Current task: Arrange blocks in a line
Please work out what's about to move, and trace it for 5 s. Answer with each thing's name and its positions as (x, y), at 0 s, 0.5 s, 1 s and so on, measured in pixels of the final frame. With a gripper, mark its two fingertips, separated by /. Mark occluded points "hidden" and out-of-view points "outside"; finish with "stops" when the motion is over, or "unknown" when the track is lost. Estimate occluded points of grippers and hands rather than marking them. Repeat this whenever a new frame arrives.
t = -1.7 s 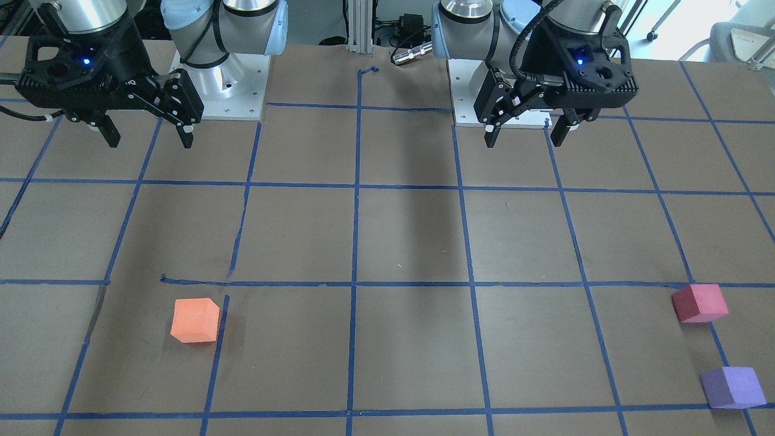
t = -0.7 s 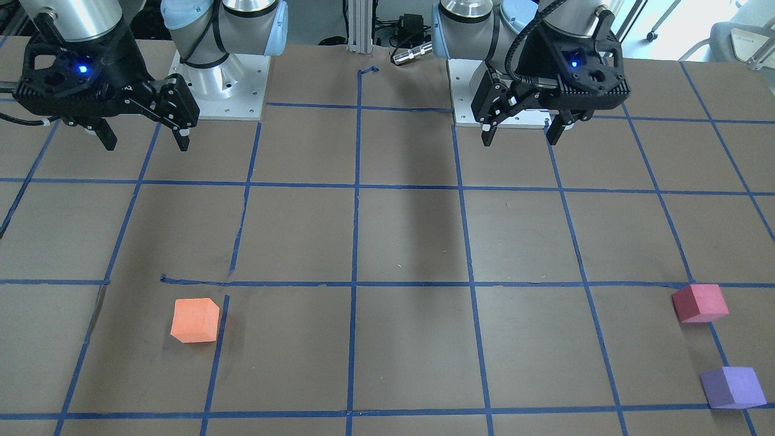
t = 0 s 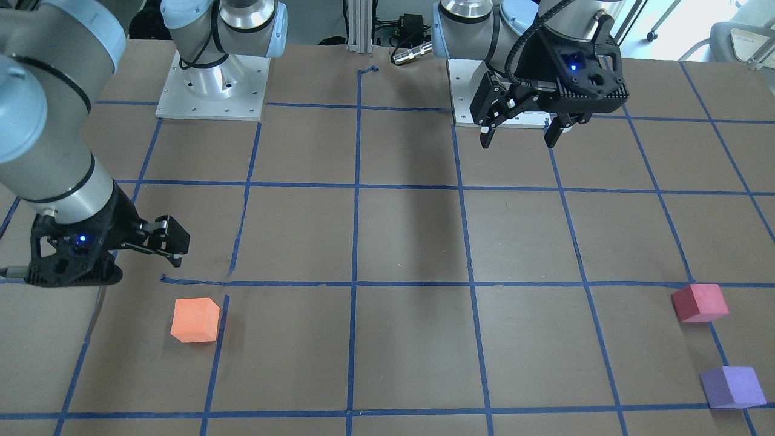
orange block: (195, 320) (195, 320) (195, 320) (195, 320) (196, 320) (239, 319) (314, 315) (334, 313) (356, 309) (368, 308) (368, 308)
robot's left gripper: (545, 145)/(486, 146) (546, 144)/(487, 145) (546, 143)/(488, 144) (546, 143)/(487, 144) (547, 143)/(488, 145) (547, 143)/(488, 145) (547, 143)/(488, 145) (547, 143)/(488, 145) (547, 143)/(488, 145) (547, 145)/(488, 146) (545, 174)/(486, 175)
robot's right gripper: (176, 258)/(113, 262) (194, 323)/(139, 327) (212, 328)/(162, 331) (217, 320)/(169, 321) (209, 323)/(180, 324) (231, 321)/(202, 323) (334, 309)/(305, 307) (374, 306)/(347, 303) (378, 306)/(351, 303) (383, 304)/(347, 300) (379, 293)/(331, 290)

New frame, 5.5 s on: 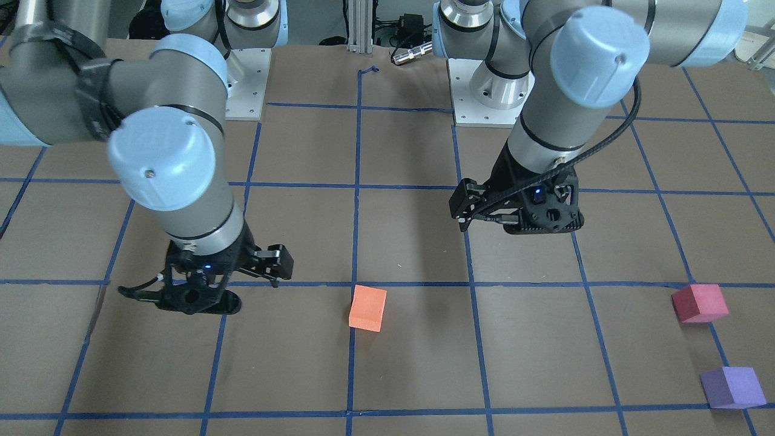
orange block: (368, 308) (368, 308) (368, 308) (368, 308) (370, 308) (373, 305) (469, 298) (569, 295) (657, 300) (695, 315) (734, 329)
robot's left gripper: (517, 225)/(463, 227) (442, 284)/(390, 285) (398, 313)/(351, 311) (390, 316)/(345, 313) (388, 315)/(351, 313) (384, 314)/(359, 313) (451, 310)/(424, 314) (582, 293)/(556, 301) (673, 306)/(646, 312) (730, 317)/(705, 323) (747, 338)/(723, 343)
robot's right gripper: (276, 279)/(219, 276) (225, 271)/(163, 268) (204, 266)/(142, 260) (189, 244)/(127, 238) (186, 220)/(123, 215) (182, 216)/(118, 211) (180, 205)/(115, 201) stops

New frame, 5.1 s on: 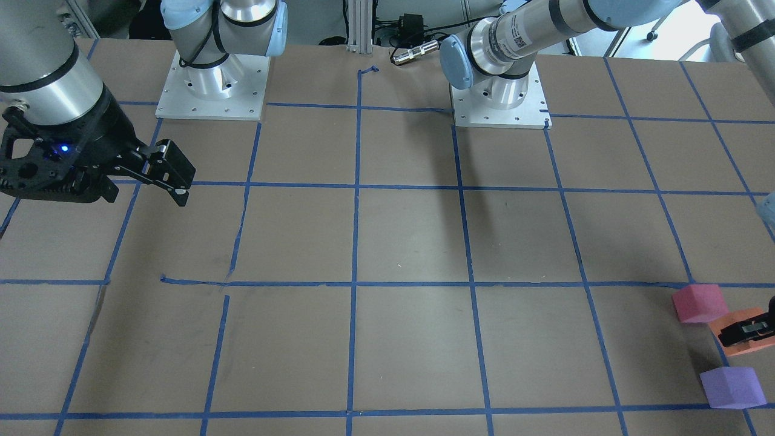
orange block: (742, 332) (735, 340) (733, 340) (728, 340) (718, 340) stops
robot's left gripper: (744, 343)/(720, 347) (738, 346)/(713, 348) (737, 346)/(711, 347) (734, 346)/(709, 345) (718, 346)/(694, 345) stops

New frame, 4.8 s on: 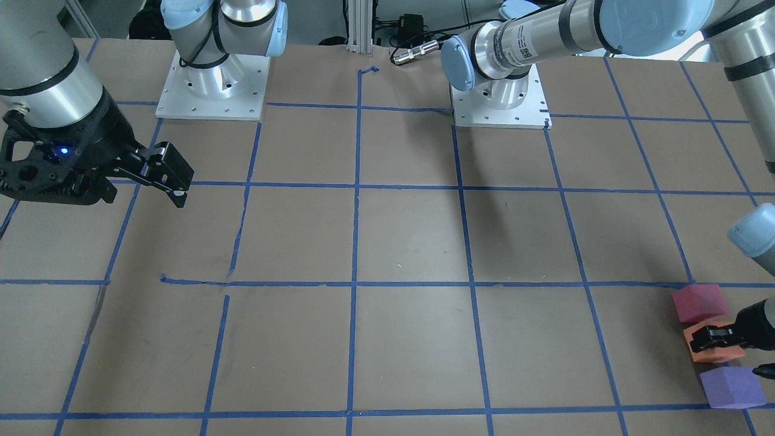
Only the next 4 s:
robot's left gripper: (717, 348)/(694, 348) (717, 348)/(692, 348) (747, 343)/(703, 342) outside/(744, 295) (738, 227)/(691, 225) (647, 188)/(598, 194) (564, 150)/(507, 154) (576, 130)/(517, 137) (568, 138)/(509, 142)

